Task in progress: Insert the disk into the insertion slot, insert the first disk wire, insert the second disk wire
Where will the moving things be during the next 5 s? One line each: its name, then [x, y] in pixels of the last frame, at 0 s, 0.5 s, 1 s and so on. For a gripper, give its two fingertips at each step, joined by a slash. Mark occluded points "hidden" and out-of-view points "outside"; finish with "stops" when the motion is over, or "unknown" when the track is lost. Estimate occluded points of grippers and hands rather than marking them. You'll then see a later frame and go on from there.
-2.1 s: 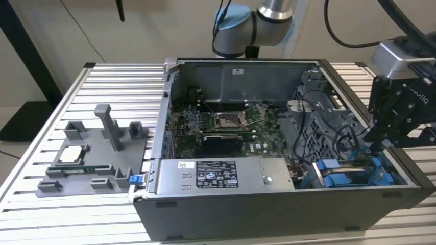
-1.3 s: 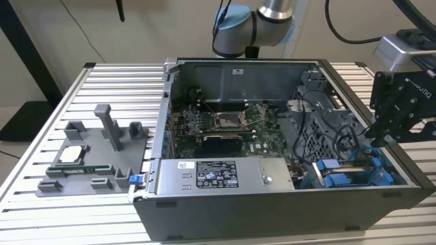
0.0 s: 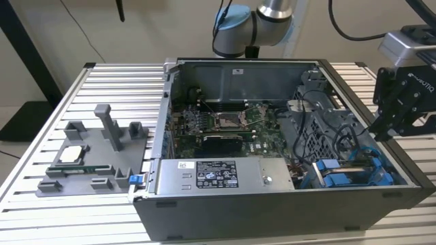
gripper: [368, 111]/[398, 150] [368, 110]/[399, 149] [369, 109]/[401, 148] [371, 109]/[403, 147] [374, 108]/[406, 147] [378, 108]/[410, 146] [379, 108]/[411, 146] [379, 109]/[410, 147] [378, 110]/[410, 148] [388, 133]/[388, 133] [388, 133]/[388, 133]

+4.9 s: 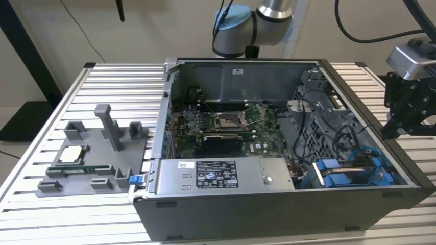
black disk cable: [360, 132] [359, 132] [358, 131] [358, 131] [356, 130] [354, 129] [352, 128] [350, 127] [348, 127] stops
gripper: [388, 133]/[388, 133] [388, 133]/[388, 133] [388, 133]/[388, 133] [387, 132]/[387, 132] [384, 132]/[384, 132] [381, 131]/[381, 131] [377, 131]/[377, 131] [372, 132]/[372, 132] [368, 132]/[368, 132] [365, 133]/[365, 133] [362, 134]/[362, 134]

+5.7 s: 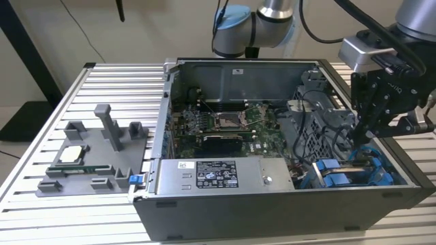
gripper: [359, 139]/[359, 139] [358, 141]/[358, 141] [356, 143]/[356, 143] [356, 146]/[356, 146] [355, 148]/[355, 148] [354, 147]/[354, 147] [352, 144]/[352, 144] [353, 145]/[353, 145] [353, 149]/[353, 149] [353, 151]/[353, 151] [353, 153]/[353, 153]

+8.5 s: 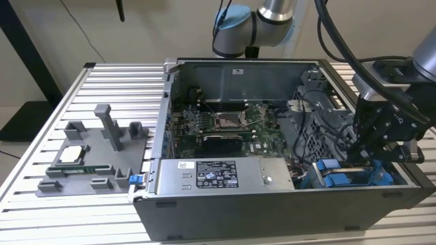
gripper: [354, 154]/[354, 154] [354, 155]/[354, 155] [353, 156]/[353, 156] [353, 157]/[353, 157] [346, 134]/[368, 176] [347, 131]/[369, 173] [349, 129]/[371, 171] [350, 126]/[373, 169] [353, 125]/[377, 167] [357, 122]/[382, 164] [362, 116]/[387, 159]

